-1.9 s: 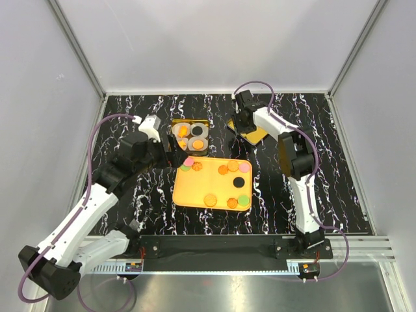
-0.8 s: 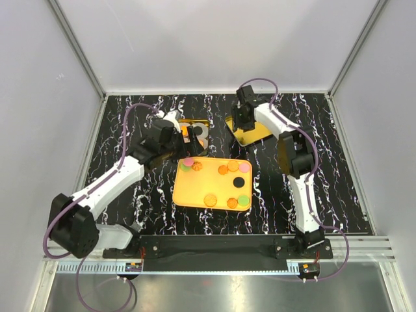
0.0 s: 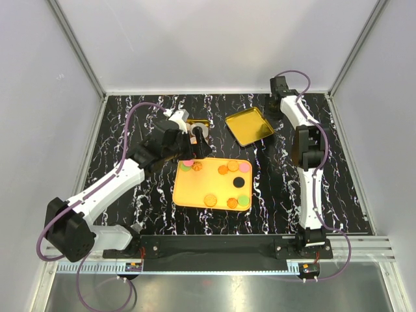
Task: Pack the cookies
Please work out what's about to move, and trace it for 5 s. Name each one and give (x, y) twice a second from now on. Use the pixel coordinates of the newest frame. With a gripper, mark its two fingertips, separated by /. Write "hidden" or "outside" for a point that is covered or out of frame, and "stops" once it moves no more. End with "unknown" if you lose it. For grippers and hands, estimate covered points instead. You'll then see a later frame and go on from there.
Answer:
decorated tin lid with gold inside: (249, 126) (247, 127) (246, 126) (242, 124) (237, 123) (227, 126) (220, 129) (210, 136) (210, 138) (208, 138) (205, 136)
robot's left gripper: (193, 151)/(212, 150) (193, 151)/(212, 150) (199, 139)/(218, 136) (205, 129)/(222, 124) (210, 128)/(225, 122) (214, 130)/(220, 126) (210, 126)/(211, 126) (201, 136)/(202, 135) (198, 140)/(200, 139) (196, 138)/(199, 135) (182, 125)/(196, 115)
robot's right gripper: (264, 119)/(273, 120) (265, 124)/(267, 124) (265, 132)/(265, 132) (261, 131)/(261, 131) (260, 129)/(260, 129) (247, 135)/(247, 135) (239, 133)/(253, 134) (205, 159)/(221, 145) (204, 161)/(214, 147) (204, 151)/(204, 150) (206, 147)/(207, 145)

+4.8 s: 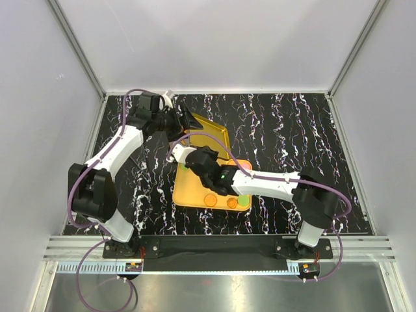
decorated tin lid with gold inside: (208, 137) (198, 133) (190, 121) (183, 126) (186, 124) (186, 127) (186, 128) (187, 130) (188, 131) (190, 131) (194, 133)
robot's left gripper: (188, 136)/(202, 127) (159, 96)/(174, 85) (152, 129)/(168, 118) (149, 141)/(167, 130) (154, 138)/(171, 128) (158, 134)/(175, 124) (159, 137)/(175, 127) (162, 138)/(177, 127) (162, 137)/(178, 127) (163, 142)/(178, 131) (164, 142)/(179, 132)
robot's right gripper: (205, 148)/(206, 146) (205, 147)/(206, 145) (196, 115)/(197, 115) (190, 122)/(190, 122) (194, 120)/(194, 120) (194, 122)/(194, 123) (194, 124)/(194, 124) (196, 124)/(196, 125) (196, 126)/(197, 127) (199, 127)/(199, 129) (206, 127)/(206, 130)

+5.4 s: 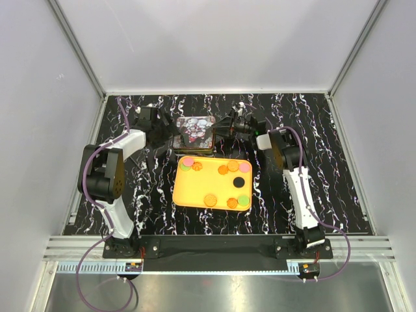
robot's left gripper: (165, 143)/(180, 133) (169, 138)/(185, 128) (171, 136)/(187, 128) (174, 133)/(191, 125) (176, 133)/(193, 125) (160, 127)/(176, 117) (167, 132)/(183, 122) (173, 132)/(187, 122) (175, 130)/(190, 121) (175, 131)/(191, 122) (175, 134)/(191, 126)
robot's right gripper: (212, 127)/(212, 132) (217, 128)/(220, 138) (212, 132)/(219, 140) (210, 133)/(216, 140) (210, 133)/(217, 139) (210, 129)/(218, 136) (211, 127)/(219, 134) (206, 127)/(214, 133) (207, 128)/(215, 133) stops

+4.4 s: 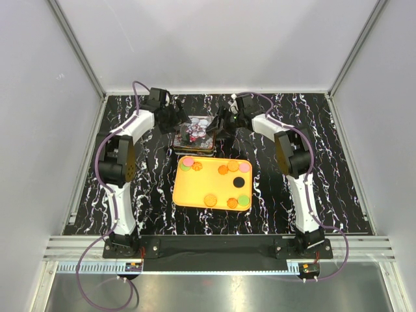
decorated tin lid with gold inside: (194, 132) (194, 132) (194, 132) (192, 135) (191, 138) (191, 138) (191, 138) (190, 138) (196, 137) (200, 138) (203, 138)
square gold cookie tin: (194, 136) (194, 136) (194, 136) (192, 139) (190, 141) (190, 141) (190, 141) (190, 142) (196, 141) (200, 141) (203, 142)
robot's left gripper: (175, 130)/(191, 122) (175, 134)/(191, 126) (174, 133)/(190, 126) (173, 132)/(190, 126) (170, 131)/(188, 127) (170, 132)/(188, 128) (172, 132)/(190, 128) (173, 132)/(191, 128) (177, 137)/(193, 128) (183, 139)/(198, 130) (166, 123)/(184, 114)
robot's right gripper: (207, 131)/(216, 137) (206, 129)/(216, 137) (208, 130)/(215, 136) (206, 137)/(212, 142) (207, 133)/(218, 140) (210, 126)/(220, 132) (210, 128)/(215, 131) (211, 129)/(215, 131) (208, 121)/(218, 128) (217, 107)/(229, 114) (239, 100)/(253, 108)

